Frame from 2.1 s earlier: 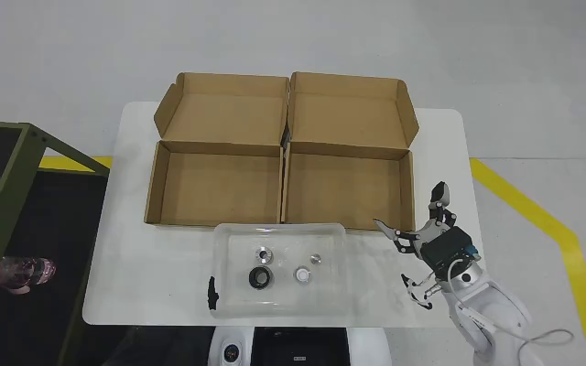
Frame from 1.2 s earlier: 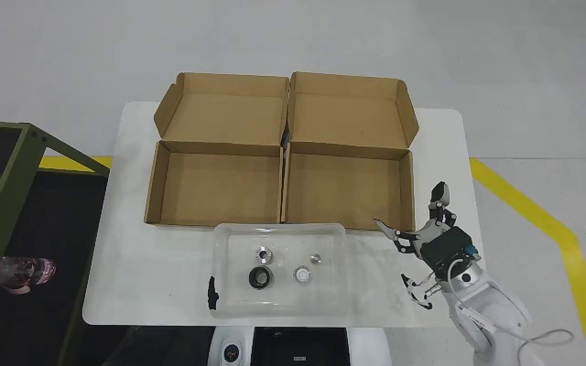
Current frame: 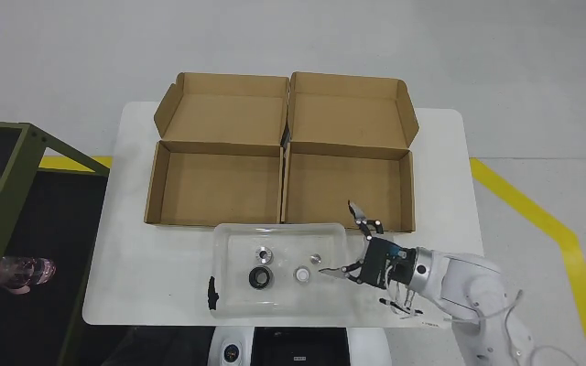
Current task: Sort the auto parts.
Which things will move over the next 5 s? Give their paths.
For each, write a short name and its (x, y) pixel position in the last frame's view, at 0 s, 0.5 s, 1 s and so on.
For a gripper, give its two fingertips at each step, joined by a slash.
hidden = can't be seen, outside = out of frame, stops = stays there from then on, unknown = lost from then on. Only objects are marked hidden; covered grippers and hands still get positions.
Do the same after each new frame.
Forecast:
small white-capped plastic bottle: (302, 274) (302, 274) (302, 274) (302, 274) (302, 274) (300, 273) (291, 265) (289, 242) (295, 210) (303, 185) (308, 173)
robot's right gripper: (321, 274)/(344, 205) (302, 303)/(309, 231) (296, 310)/(300, 241) (297, 308)/(300, 243) (293, 287)/(296, 257) (289, 281)/(290, 262) (280, 276)/(281, 254) (277, 255)/(279, 231) (283, 221)/(288, 197) (293, 192)/(300, 171) (299, 174)/(306, 156)

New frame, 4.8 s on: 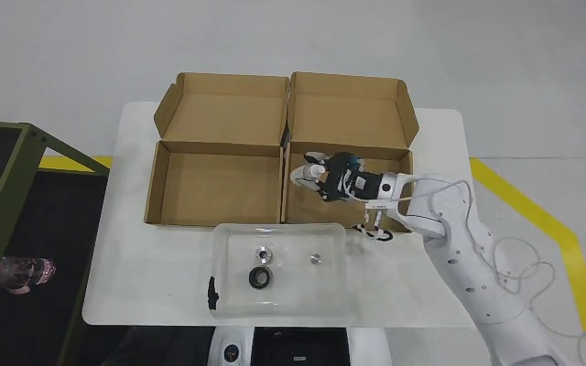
small silver-capped vial: (315, 260) (315, 260) (315, 260) (315, 260) (315, 260) hidden (315, 260) (315, 260) (315, 260) (315, 260) (297, 257)
robot's right gripper: (297, 179)/(304, 160) (300, 175)/(306, 159) (299, 181)/(309, 156) (296, 190)/(314, 138) (297, 229)/(311, 160) (295, 277)/(298, 205) (301, 297)/(298, 231) (307, 294)/(305, 238) (313, 279)/(313, 239) (312, 265)/(311, 252) (296, 262)/(295, 254)

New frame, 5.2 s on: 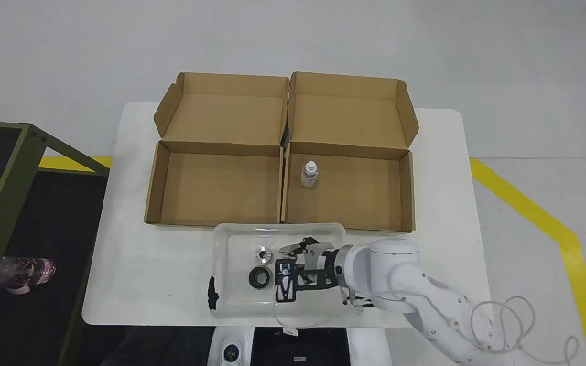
small silver-capped vial: (289, 255) (276, 241) (296, 211) (316, 191) (323, 182) (330, 181) (335, 182) hidden hidden hidden (331, 182)
robot's right gripper: (286, 261)/(286, 252) (273, 245)/(274, 235) (291, 216)/(294, 205) (313, 196)/(317, 186) (320, 183)/(325, 173) (326, 185)/(329, 176) (329, 188)/(332, 181) (332, 187)/(334, 180) (329, 185)/(331, 178) (321, 191)/(331, 165) (318, 200)/(333, 167)

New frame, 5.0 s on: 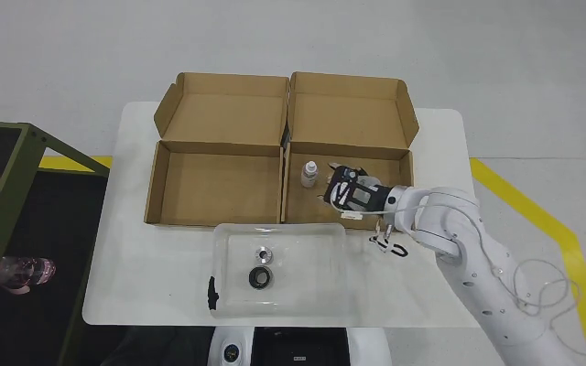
silver metal bushing: (264, 255) (264, 255) (264, 255) (264, 255) (264, 255) hidden hidden hidden hidden (243, 247) (243, 231)
robot's right gripper: (318, 200)/(333, 167) (292, 239)/(304, 193) (265, 266)/(270, 223) (258, 267)/(260, 235) (261, 265)/(263, 236) (258, 269)/(260, 240) (259, 269)/(260, 241) (259, 264)/(260, 247) (249, 262)/(250, 244) (235, 261)/(236, 241) (230, 251)/(232, 230)

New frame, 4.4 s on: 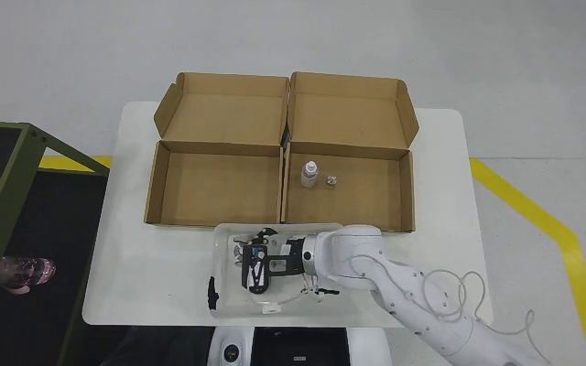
silver metal bushing: (243, 251) (243, 234) (243, 217) (244, 199) (246, 182) (246, 176) hidden hidden hidden (261, 176) (261, 176)
robot's right gripper: (237, 261)/(238, 241) (230, 254)/(232, 233) (234, 232)/(237, 209) (237, 207)/(242, 186) (238, 190)/(243, 170) (242, 183)/(247, 167) (247, 180)/(252, 164) (252, 182)/(257, 165) (241, 183)/(248, 160) (225, 206)/(230, 177) (226, 258)/(228, 225)

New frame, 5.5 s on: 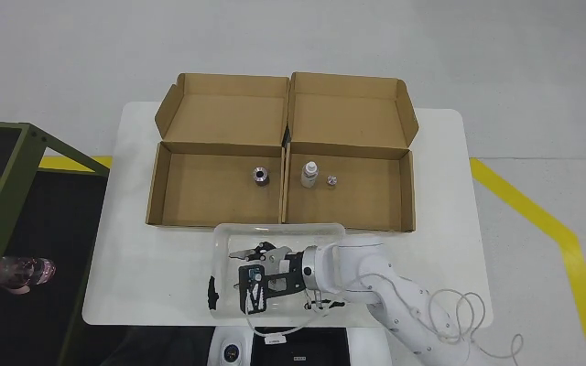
black bearing ring: (259, 282) (259, 282) (259, 282) (257, 282) (249, 281) (241, 273) (238, 258) (236, 239) (238, 217) (242, 206) (248, 197)
robot's right gripper: (237, 287)/(235, 252) (249, 301)/(246, 267) (257, 301)/(254, 267) (255, 300)/(252, 265) (248, 295)/(245, 267) (239, 288)/(237, 259) (236, 274)/(234, 243) (233, 254)/(233, 222) (234, 232)/(235, 201) (237, 213)/(240, 184) (242, 210)/(247, 183)

